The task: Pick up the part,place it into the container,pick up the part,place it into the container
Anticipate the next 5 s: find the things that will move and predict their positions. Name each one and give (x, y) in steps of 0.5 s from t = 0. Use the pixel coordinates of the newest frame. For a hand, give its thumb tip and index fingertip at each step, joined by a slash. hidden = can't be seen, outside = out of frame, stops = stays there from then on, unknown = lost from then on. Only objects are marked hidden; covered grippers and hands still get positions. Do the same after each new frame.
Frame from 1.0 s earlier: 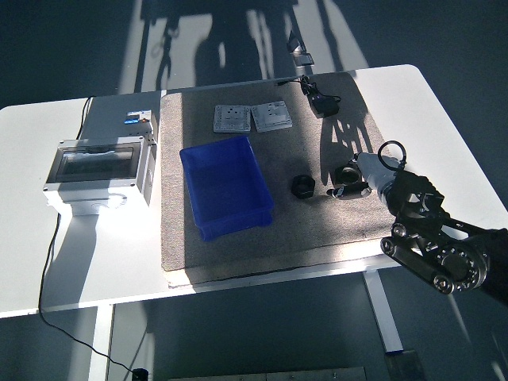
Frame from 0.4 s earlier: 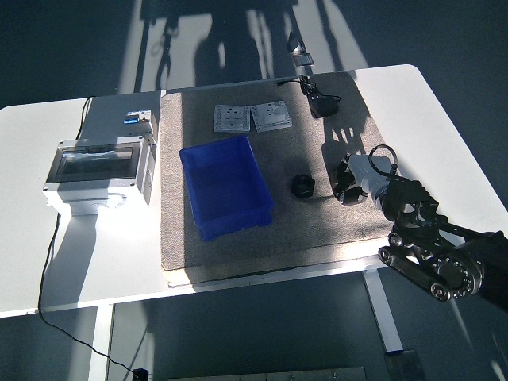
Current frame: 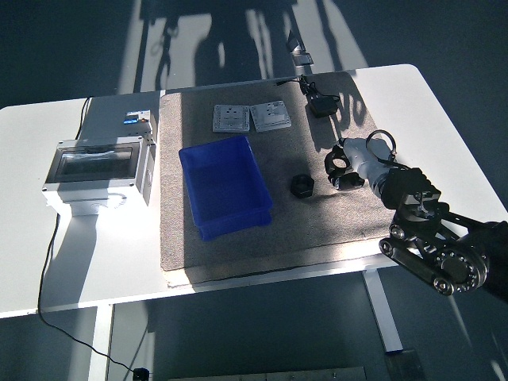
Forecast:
black hex nut: (338, 163) (213, 182) (233, 185) (250, 194) stops
black hex nut: (302, 187) (302, 187) (302, 187) (302, 187) (302, 187) (303, 186) (304, 186) (305, 176) (276, 137) (236, 178) (240, 180)
white five-fingered robot hand: (330, 176)/(335, 148) (209, 202)/(202, 162) (231, 203)/(225, 166) (231, 211)/(223, 158) (258, 187)/(262, 133) (290, 196)/(288, 156) (298, 198)/(294, 171) (298, 189)/(294, 163) (271, 153)/(265, 121) (233, 194)/(221, 163) (243, 200)/(229, 173)

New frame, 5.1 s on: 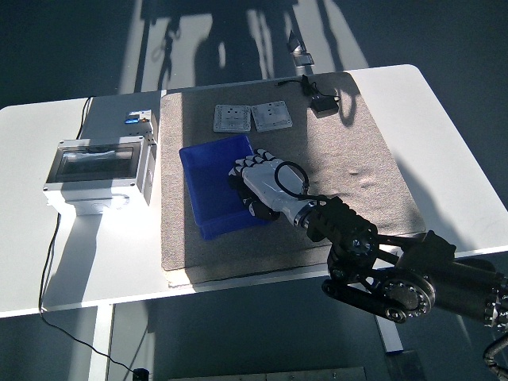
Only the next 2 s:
black hex nut: (240, 181) (229, 157) stops
white five-fingered robot hand: (245, 201)/(230, 175) (268, 163)/(255, 146) (362, 153)/(361, 132) (413, 144)/(422, 130) (436, 136)/(439, 125)

